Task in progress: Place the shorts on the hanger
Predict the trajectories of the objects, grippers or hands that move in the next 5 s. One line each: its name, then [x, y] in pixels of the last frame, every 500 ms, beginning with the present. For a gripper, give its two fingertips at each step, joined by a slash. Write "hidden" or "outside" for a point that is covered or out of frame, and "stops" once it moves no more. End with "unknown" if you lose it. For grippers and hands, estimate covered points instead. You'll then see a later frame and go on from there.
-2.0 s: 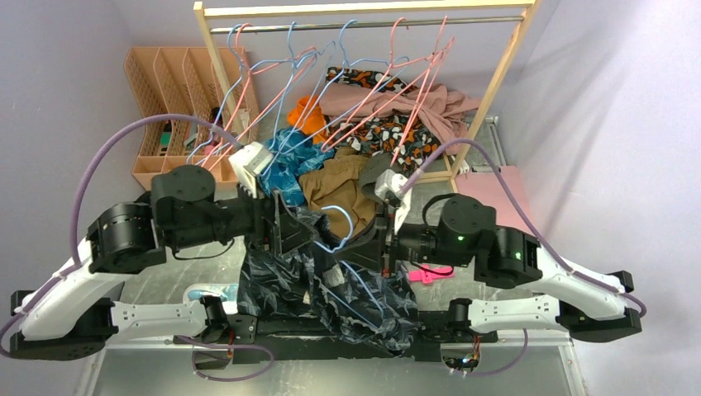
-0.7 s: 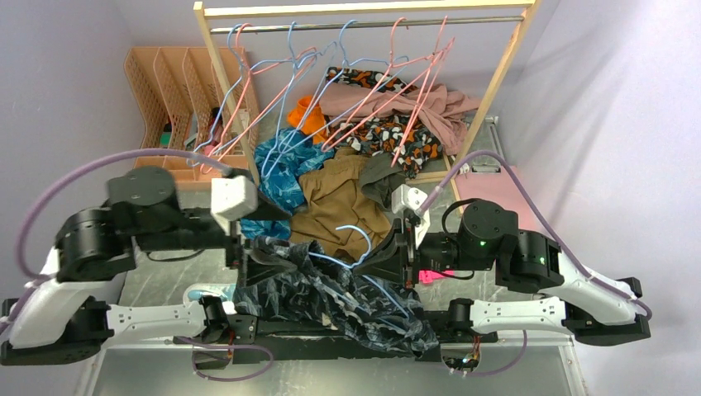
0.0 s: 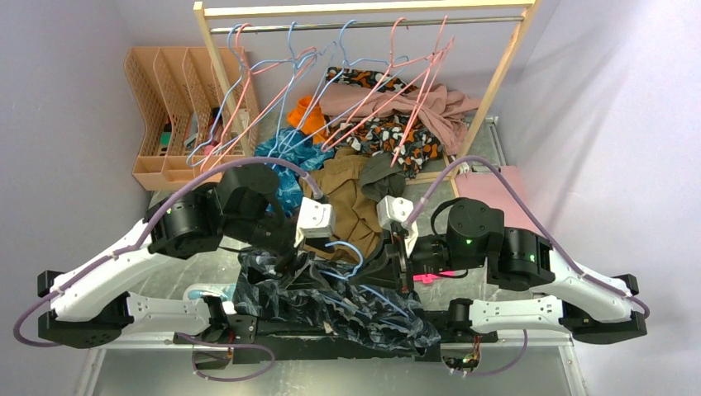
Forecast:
dark patterned shorts: [333, 304] [333, 302] [313, 282] [312, 266] [309, 269] [310, 269] [309, 268] [307, 271] [310, 283] [314, 286] [322, 271]
light blue hanger: [348, 290] [343, 286] [299, 250] [286, 227] [285, 226] [291, 232] [303, 233] [297, 234] [307, 253] [323, 258] [347, 239]
robot's left gripper: [334, 255]/[329, 289] [330, 280]/[330, 280] [294, 249]/[294, 249] [280, 225]/[280, 226] [278, 226]/[278, 226] [286, 235]/[286, 235] [301, 233]/[301, 234] [285, 234]/[286, 235] [295, 256]/[295, 257] [309, 260]/[309, 261] [271, 214]/[264, 273]
robot's right gripper: [349, 278]/[349, 278] [346, 273]/[346, 272] [353, 242]/[363, 220] [354, 225]/[372, 213] [348, 220]/[365, 212] [353, 211]/[353, 211] [335, 217]/[335, 217] [335, 235]/[351, 219] [342, 246]/[350, 219] [313, 258]/[315, 246] [336, 234]/[336, 234]

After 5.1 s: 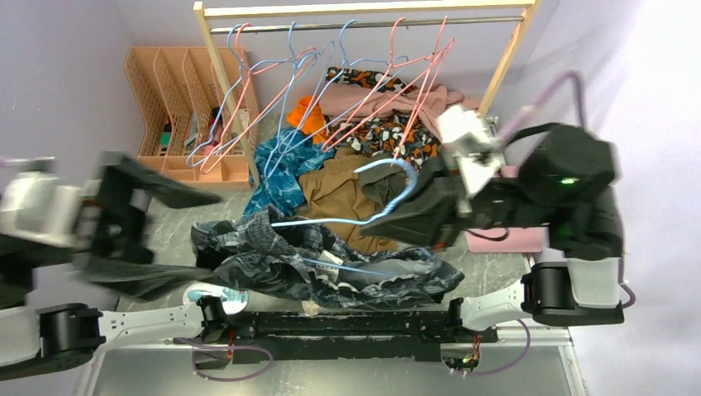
dark patterned shorts: [324, 268] [326, 290] [319, 300] [314, 298] [342, 269] [356, 295] [318, 307] [326, 294] [338, 294] [347, 304] [347, 314]
light blue hanger: [353, 235] [333, 237] [344, 258] [331, 231] [365, 207] [364, 250] [350, 252] [345, 240] [358, 236] [366, 249] [359, 269]
robot's left gripper: [223, 201]/[212, 270] [155, 187]/[147, 262] [183, 190]/[179, 258] [180, 189]/[180, 255] [263, 208]/[272, 256] [257, 208]/[265, 258] [157, 178]/[157, 246] [199, 188]/[203, 248] [244, 203]/[251, 255] [286, 216]/[297, 260] [324, 221]/[328, 267]
robot's right gripper: [359, 226]/[359, 226] [347, 217]/[347, 216] [365, 253]/[365, 253] [322, 223]/[322, 223] [374, 192]/[374, 192] [367, 243]/[367, 242] [340, 239]/[340, 239] [356, 231]/[356, 230] [356, 221]/[357, 221] [372, 232]/[372, 231] [357, 257]/[357, 257]

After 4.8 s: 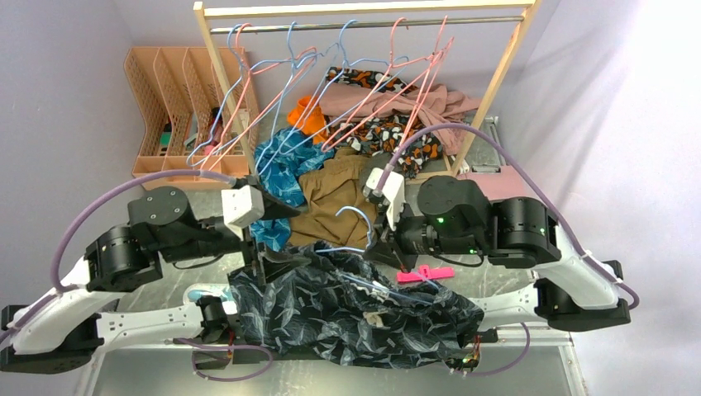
dark patterned shorts: [348, 313] [346, 315] [345, 312] [339, 303] [338, 303] [340, 308] stops
light blue hanger: [363, 266] [355, 272] [353, 267] [356, 247] [363, 248] [364, 261] stops
robot's left gripper: [302, 214]/[311, 259] [341, 234]/[340, 273] [340, 237]/[339, 271] [288, 220]/[304, 248] [297, 210]/[318, 236] [341, 220]/[343, 266] [357, 241]/[357, 253] [351, 246]/[350, 247] stops
robot's right gripper: [364, 253]/[365, 253] [353, 261]/[353, 261] [352, 255]/[352, 254] [350, 231]/[351, 230] [367, 233]/[367, 233] [366, 250]/[366, 250] [360, 255]/[360, 255] [359, 252]/[364, 244] [360, 249]/[365, 239] [354, 244]/[356, 238] [349, 246]/[351, 241]

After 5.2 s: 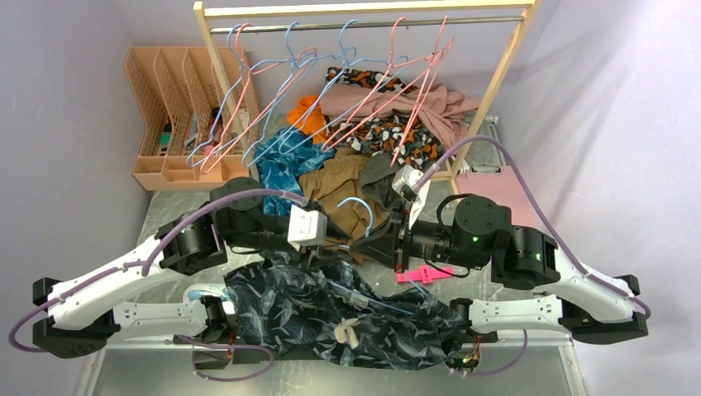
dark patterned shorts: [342, 311] [343, 306] [344, 300] [351, 294] [355, 287] [364, 282] [373, 278] [388, 270] [387, 273] stops
light blue hanger: [357, 263] [373, 249] [384, 234] [406, 224] [419, 220] [429, 215] [438, 210] [457, 203] [458, 207] [451, 207] [450, 197]
robot's left gripper: [352, 240]/[351, 256] [319, 217]/[325, 265] [302, 233]/[309, 277] [303, 252]/[309, 292] [296, 250]/[304, 288] [284, 244]/[297, 280] stops
robot's right gripper: [352, 244]/[352, 243] [382, 224]/[383, 224] [383, 222]/[383, 222] [397, 203]/[398, 203] [414, 201]/[414, 201] [426, 196]/[426, 196] [433, 194]/[433, 194] [456, 183]/[457, 183] [455, 194]/[455, 194] [454, 188]/[454, 188] [452, 176]/[453, 176]

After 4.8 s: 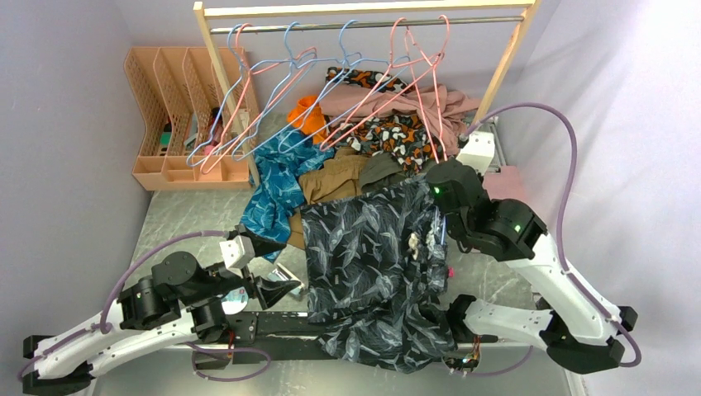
dark patterned shorts: [381, 273] [386, 268] [397, 245] [406, 221] [414, 199] [423, 173] [432, 148] [435, 139] stops
light blue hanger: [447, 200] [458, 190] [466, 165] [471, 141] [470, 120] [476, 99] [485, 78] [487, 70] stops
robot's left gripper: [287, 246]/[300, 280] [287, 246]/[300, 280] [286, 246]/[300, 280] [280, 242]/[295, 276] [272, 237]/[290, 268] [269, 235]/[288, 264] stops
robot's right gripper: [449, 179]/[449, 179] [465, 177]/[465, 177] [474, 148]/[474, 149] [474, 121]/[475, 121] [467, 103]/[467, 103] [476, 79]/[476, 79] [489, 58]/[490, 58] [486, 54]/[486, 54] [490, 44]/[490, 44] stops

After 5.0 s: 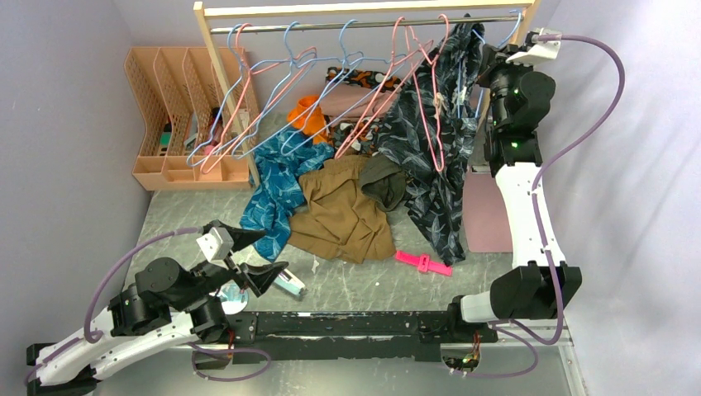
dark patterned shorts: [434, 135] [438, 141] [443, 145] [445, 145] [445, 145] [445, 145] [444, 145] [444, 143] [444, 145] [444, 152] [443, 159]
light blue hanger: [485, 67] [484, 71] [483, 75] [484, 75] [484, 75] [484, 75] [486, 75] [493, 74] [499, 75] [495, 77] [492, 80]
robot's right gripper: [488, 45]/[488, 46] [487, 50]/[487, 50] [481, 61]/[500, 66] [497, 100]/[520, 110] [488, 119]/[510, 129] [497, 120]/[520, 131] [489, 91]/[511, 101] [495, 92]/[498, 93] [493, 91]/[495, 91] [492, 83]/[493, 84] [492, 98]/[496, 99]

